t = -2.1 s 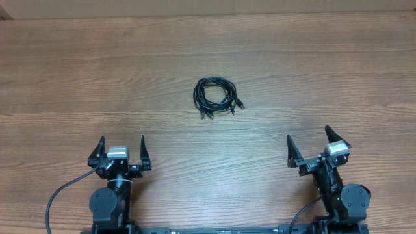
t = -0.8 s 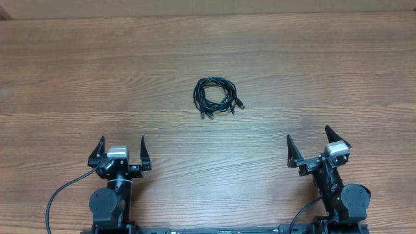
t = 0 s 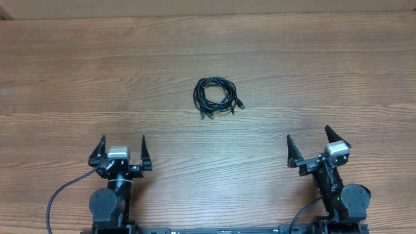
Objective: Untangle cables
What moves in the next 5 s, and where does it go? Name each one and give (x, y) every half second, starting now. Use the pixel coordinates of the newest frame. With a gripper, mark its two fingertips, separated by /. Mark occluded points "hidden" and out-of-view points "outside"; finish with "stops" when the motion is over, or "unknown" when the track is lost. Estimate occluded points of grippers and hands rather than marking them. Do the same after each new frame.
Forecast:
long black cable: (215, 96) (215, 96) (215, 96) (215, 96) (215, 96) (215, 96) (215, 96) (215, 96) (215, 96) (214, 89) (207, 76)
black cable with silver plug: (214, 97) (214, 97) (214, 97) (214, 97) (214, 97) (214, 97) (214, 97) (214, 97) (214, 97) (212, 92) (199, 93)
short black USB cable: (216, 98) (216, 98) (216, 98) (216, 98) (216, 98) (216, 98) (216, 98) (216, 98) (216, 98) (213, 93) (199, 94)
robot's left gripper: (106, 137)/(142, 136) (112, 141)/(147, 143) (110, 124)/(150, 132) (116, 107)/(153, 110) (182, 49)/(219, 58) (178, 65)/(210, 65) (195, 81)/(220, 80) (187, 81)/(212, 85) (189, 85)/(207, 89) (201, 73)/(201, 73) (206, 43)/(206, 43)
robot's right gripper: (290, 136)/(324, 127) (295, 135)/(328, 131) (309, 129)/(347, 125) (295, 119)/(328, 114) (286, 102)/(318, 98) (285, 117)/(318, 113) (285, 122)/(317, 119) (285, 125)/(317, 121) (285, 126)/(317, 121) (284, 125)/(316, 121) (283, 118)/(311, 116)

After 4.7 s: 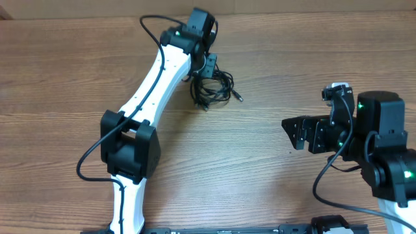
long black cable: (213, 85) (202, 69) (186, 76) (162, 94) (134, 92) (141, 96) (148, 97) (155, 91) (155, 93) (161, 61) (153, 70)
black cable with silver plug: (211, 89) (191, 96) (190, 117) (187, 143) (138, 122) (151, 125) (164, 127) (174, 122) (176, 134) (229, 86) (255, 72)
short black USB cable: (212, 90) (191, 97) (190, 117) (188, 144) (137, 126) (149, 129) (160, 130) (171, 127) (171, 138) (223, 92) (244, 81)
robot's left gripper: (202, 67)/(202, 67) (202, 31)/(202, 31) (181, 17)/(181, 17) (129, 22)/(129, 22) (120, 18)/(120, 18) (120, 18)/(120, 18) (120, 18)/(120, 18) (119, 16)/(119, 16) (118, 19)/(118, 19) (62, 25)/(62, 25) outside
robot's right gripper: (284, 124)/(314, 120) (282, 112)/(310, 109) (253, 110)/(276, 99) (216, 126)/(234, 107) (203, 130)/(220, 107) (188, 138)/(203, 112) (194, 126)/(194, 126) (183, 139)/(196, 119) (179, 136)/(179, 136) (234, 85)/(234, 85) (317, 59)/(317, 59)

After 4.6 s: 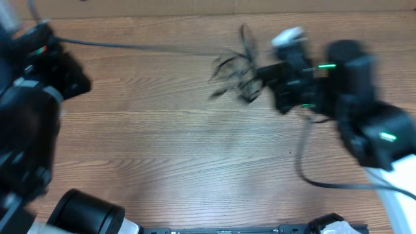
long black cable: (162, 53) (151, 74) (140, 95) (124, 118) (99, 144) (77, 167) (96, 146) (103, 133) (138, 133) (143, 128) (140, 121)
black cable with silver plug: (242, 73) (259, 72) (276, 71) (257, 87) (185, 128) (117, 166) stops
short black USB cable: (237, 79) (246, 81) (256, 83) (255, 99) (240, 135) (226, 169) stops
robot's left gripper: (42, 32)/(42, 32) (0, 50)/(0, 50) outside outside outside outside outside (1, 55)/(1, 54) (149, 26)/(150, 26) (123, 46)/(158, 37) (138, 47)/(172, 41)
robot's right gripper: (268, 69)/(268, 68) (316, 59)/(316, 59) (390, 30)/(390, 30) outside outside outside (281, 57)/(311, 48) (245, 114)/(263, 94) (243, 118)/(259, 100) (242, 119)/(261, 98) (236, 137)/(251, 118)

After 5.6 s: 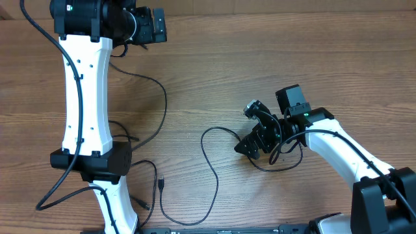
short black USB cable: (226, 169) (226, 169) (226, 169) (224, 174) (278, 137) (331, 101) (385, 64) (393, 76) (398, 81) stops
robot's left gripper: (129, 36)/(165, 30) (128, 36)/(165, 31) (128, 39)/(165, 34) (128, 39)/(165, 35) (128, 44)/(164, 39) (142, 42)/(183, 44) (138, 51)/(189, 55) (154, 56)/(205, 63) (158, 57)/(209, 66) (155, 56)/(207, 64) (148, 53)/(200, 61)
robot's right gripper: (237, 149)/(253, 131) (240, 137)/(264, 127) (229, 149)/(243, 139) (238, 146)/(238, 146) (293, 29)/(293, 29) outside (415, 3)/(415, 3) outside (398, 61)/(415, 72) outside outside

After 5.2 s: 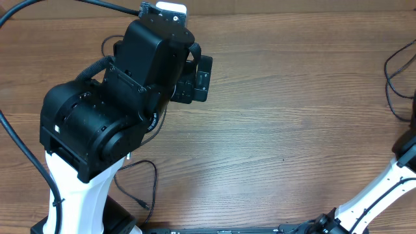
short black USB cable: (400, 81) (399, 81) (398, 79) (398, 80) (397, 80) (397, 80) (397, 80) (396, 79) (393, 73) (387, 60) (388, 50)
robot's left gripper: (148, 52)/(200, 61) (148, 52)/(200, 61) (149, 53)/(201, 62) (150, 53)/(202, 63) (150, 53)/(202, 63) (151, 53)/(202, 63) (151, 53)/(203, 64) (153, 53)/(204, 65) (154, 54)/(204, 65) stops
robot's right gripper: outside outside (414, 86)/(414, 86) (398, 116)/(398, 116) (411, 107)/(411, 107) (398, 128)/(398, 128) (399, 129)/(399, 129) (406, 123)/(406, 123) (411, 106)/(411, 106) (391, 85)/(391, 85) (396, 73)/(396, 73)

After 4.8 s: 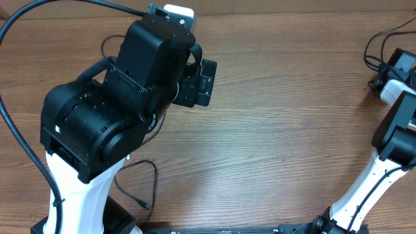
robot's left gripper: (156, 54)/(206, 66) (161, 57)/(210, 69) (164, 58)/(213, 70) (158, 55)/(207, 67) (144, 1)/(197, 3) outside (57, 104)/(92, 89) (96, 147)/(135, 139) (111, 137)/(145, 126) (105, 161)/(120, 141) (111, 150)/(121, 128)
robot's right gripper: (394, 76)/(394, 76) (399, 70)/(399, 70) (398, 72)/(398, 72) (408, 24)/(408, 24) (295, 12)/(296, 11) (262, 11)/outside (266, 9)/outside (265, 11)/outside (265, 14)/(292, 3) (265, 18)/(292, 7) (265, 20)/(291, 9)

